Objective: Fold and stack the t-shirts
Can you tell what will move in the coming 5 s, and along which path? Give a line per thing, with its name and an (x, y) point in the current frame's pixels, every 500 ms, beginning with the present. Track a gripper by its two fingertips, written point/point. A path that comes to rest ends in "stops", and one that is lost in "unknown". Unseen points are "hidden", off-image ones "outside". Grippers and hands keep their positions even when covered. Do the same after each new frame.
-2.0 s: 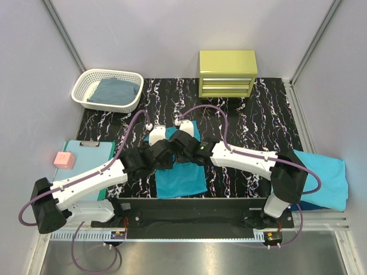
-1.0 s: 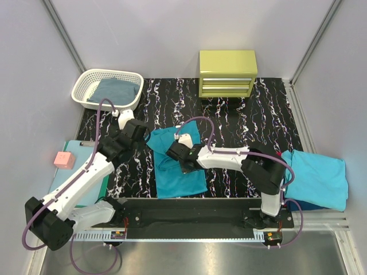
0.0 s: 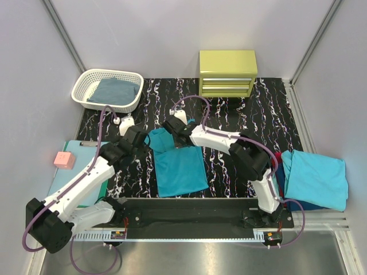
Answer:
teal t-shirt: (179, 160) (179, 160) (180, 156) (180, 152) (180, 147) (180, 141) stops
robot's left gripper: (134, 152)/(142, 150) (138, 152)/(149, 150) (168, 133)/(169, 133) (175, 134)/(175, 134) (184, 121)/(184, 121) (179, 116)/(187, 115) (159, 127)/(178, 125) (156, 168)/(174, 168) (156, 157)/(166, 155) (162, 137)/(164, 137) (166, 139)/(167, 139)
robot's right gripper: (182, 143)/(182, 143) (189, 129)/(198, 127) (204, 140)/(213, 139) (206, 140)/(215, 139) (207, 143)/(217, 141) (210, 144)/(219, 142) (216, 160)/(227, 159) (204, 175)/(215, 173) (207, 152)/(215, 152) (204, 140)/(205, 140) (202, 143)/(202, 143)

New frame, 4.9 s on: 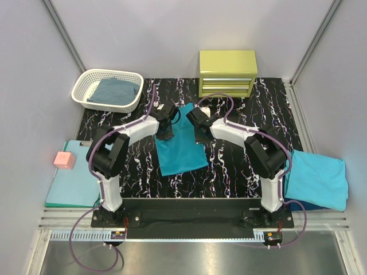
teal t-shirt: (180, 140) (183, 139) (183, 139) (183, 139) (183, 139) (183, 139) (183, 139) (183, 139) (183, 139) (186, 145) (186, 141)
robot's left gripper: (165, 139)/(166, 139) (171, 134)/(173, 134) (161, 131)/(167, 130) (149, 159)/(154, 158) (152, 168)/(159, 167) (154, 167)/(161, 166) (157, 167)/(160, 166) (158, 167)/(160, 166) (159, 167)/(161, 167) (163, 170)/(163, 170) (164, 156)/(164, 156)
robot's right gripper: (202, 142)/(202, 142) (204, 150)/(204, 150) (205, 147)/(212, 147) (208, 155)/(215, 155) (198, 167)/(206, 167) (196, 170)/(204, 169) (197, 168)/(206, 168) (197, 171)/(206, 170) (201, 170)/(201, 170) (204, 174)/(204, 174) (204, 160)/(204, 160)

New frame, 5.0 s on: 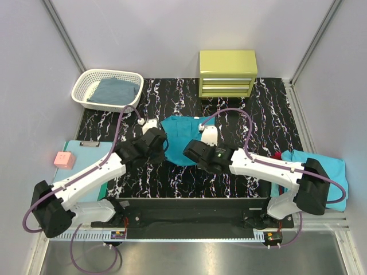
teal t-shirt: (186, 141) (187, 145) (187, 144) (188, 140) (189, 137) (189, 137) (189, 137) (189, 137) (189, 137) (189, 141) (191, 148)
robot's left gripper: (164, 156)/(164, 156) (165, 158)/(165, 158) (165, 152)/(165, 152) (167, 137)/(167, 137) (165, 124)/(165, 124) (170, 123)/(170, 123) (170, 126)/(170, 126) (160, 117)/(174, 114) (171, 133)/(175, 133) (172, 145)/(174, 145) (173, 158)/(174, 157)
robot's right gripper: (204, 160)/(204, 160) (211, 154)/(211, 154) (215, 151)/(215, 151) (219, 132)/(219, 132) (214, 120)/(214, 120) (215, 123)/(215, 123) (213, 126)/(213, 126) (209, 115)/(220, 115) (206, 141)/(206, 141) (205, 148)/(205, 148) (206, 158)/(206, 158)

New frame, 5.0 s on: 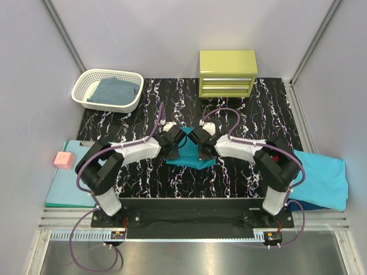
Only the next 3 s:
teal t-shirt: (190, 148) (193, 155) (194, 158) stops
robot's left gripper: (173, 157)/(174, 157) (165, 168)/(175, 168) (175, 135)/(177, 135) (173, 149)/(173, 149) (168, 151)/(175, 151) (147, 133)/(168, 130) unknown
robot's right gripper: (205, 157)/(205, 157) (209, 166)/(214, 166) (197, 136)/(198, 136) (205, 148)/(206, 148) (205, 149)/(211, 149) (210, 118)/(232, 118) unknown

